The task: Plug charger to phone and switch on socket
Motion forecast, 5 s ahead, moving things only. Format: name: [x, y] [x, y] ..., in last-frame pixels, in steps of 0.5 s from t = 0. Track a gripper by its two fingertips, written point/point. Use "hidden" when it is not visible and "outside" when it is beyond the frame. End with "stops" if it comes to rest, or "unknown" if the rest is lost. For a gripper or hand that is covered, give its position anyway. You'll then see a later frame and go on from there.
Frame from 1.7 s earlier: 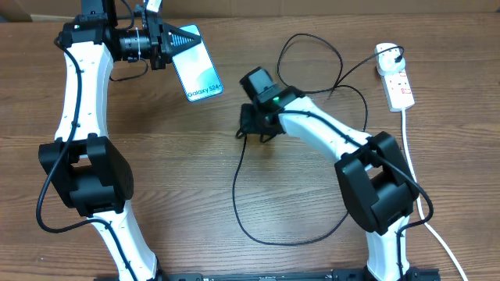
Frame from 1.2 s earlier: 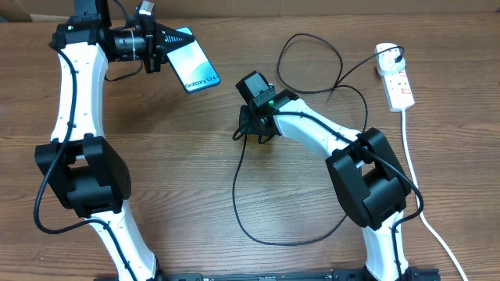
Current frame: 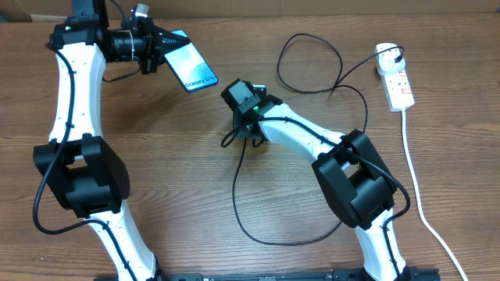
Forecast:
Galaxy phone with blue screen: [188, 62] [180, 62] [175, 63] [177, 64] [185, 64] [195, 66] [206, 69] stops
black charger cable plug: [248, 124] [248, 125] [250, 128] [240, 133] [231, 133] [225, 129] [217, 128] [215, 119] [222, 112] stops
robot's left gripper: [186, 43]/[186, 43] [172, 45]/[172, 45] [172, 46]/[172, 46] [174, 46]/[174, 46] [189, 41]/[189, 40] [201, 42]/[201, 42] [213, 46]/[213, 45] stops
robot's right gripper: [248, 128]/[257, 129] [250, 131]/[251, 131] [250, 136]/[250, 136] [241, 138]/[241, 138] [234, 140]/[234, 140] [227, 140]/[227, 140] [222, 139]/[222, 139] [221, 128]/[221, 128] [226, 121]/[226, 121] stops

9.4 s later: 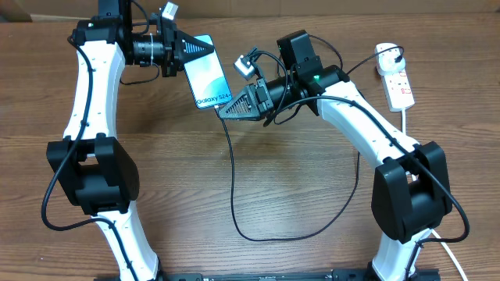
robot's right gripper: [222, 115]/[222, 115] [222, 114]/[222, 114] [221, 113]/[221, 113] [220, 111]/[221, 112] [223, 106]/[225, 108] [239, 97]/[243, 101] [230, 119]/[235, 122] [225, 126]/[230, 127] [237, 117]/[241, 119] [226, 134]/[229, 134] [219, 129]/[221, 128]

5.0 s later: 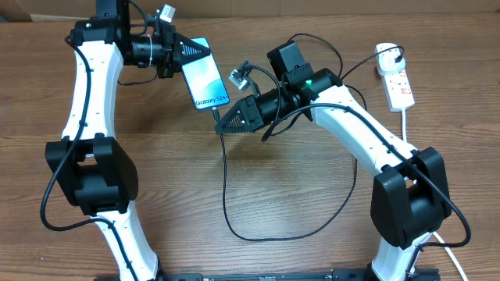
Galaxy phone with blue screen: [203, 74] [202, 74] [201, 74] [200, 74] [198, 76] [197, 79] [198, 81] [208, 90] [207, 102] [205, 113] [204, 123]
black charger cable plug: [216, 114] [214, 114] [213, 114] [213, 115] [210, 117] [208, 121] [208, 123] [213, 132] [210, 140] [206, 148] [205, 154]
robot's left gripper: [208, 53]/[208, 53] [206, 53]/[206, 53] [206, 54]/[206, 54] [206, 54]/[206, 53] [204, 57]/[205, 57] [205, 60]/[205, 60] [206, 63]/[206, 63] [212, 68]/[212, 67] [200, 76]/[200, 76] [215, 98]/[215, 98] [214, 111]/[214, 111]
robot's right gripper: [219, 129]/[221, 128] [218, 127]/[218, 127] [217, 125]/[217, 125] [216, 123]/[216, 123] [214, 125]/[214, 125] [211, 128]/[211, 128] [210, 121]/[214, 122] [216, 109]/[223, 110] [250, 102]/[261, 108] [263, 113]/[280, 117] [266, 115]/[284, 118]

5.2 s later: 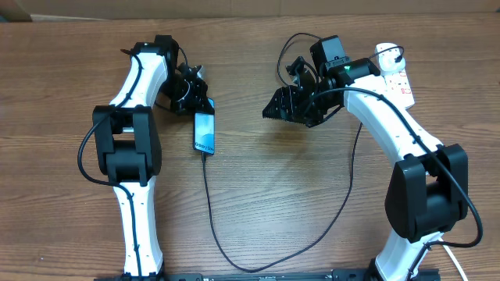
Galaxy phone with blue screen: [204, 126] [200, 130] [200, 130] [201, 132] [196, 133] [196, 133] [195, 133] [196, 133] stops
black charger cable plug: [204, 157] [199, 159] [201, 162] [201, 162] [198, 163] [198, 163] [196, 164] [198, 165] stops
robot's left gripper: [211, 112]/[211, 112] [206, 116]/[207, 116] [204, 118]/[208, 117] [201, 119]/[207, 117] [192, 120]/[202, 118] [191, 120]/[200, 118] [188, 121]/[200, 119] [186, 122]/[201, 118] [185, 122]/[201, 118] [168, 100]/[188, 95] [134, 57]/[161, 50]
robot's right gripper: [266, 115]/[284, 118] [266, 115]/[285, 118] [266, 115]/[285, 118] [266, 115]/[285, 118] [266, 115]/[285, 118] [266, 115]/[285, 118] [266, 115]/[285, 118] [266, 115]/[285, 118] [266, 115]/[285, 118] [267, 116]/[284, 119] [276, 110]/[295, 111]

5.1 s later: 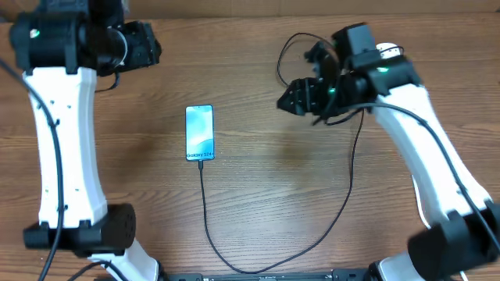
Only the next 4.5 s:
robot's left gripper: [127, 59]/[156, 51] [116, 73]/[156, 61] stops
robot's right gripper: [283, 105]/[304, 106] [360, 80]/[398, 94] [415, 70]/[448, 95] [419, 61]/[449, 85] [421, 69]/[451, 91] [419, 69]/[448, 90] [416, 70]/[444, 91] [410, 73]/[438, 93] [406, 71]/[434, 90] [405, 72]/[433, 91]

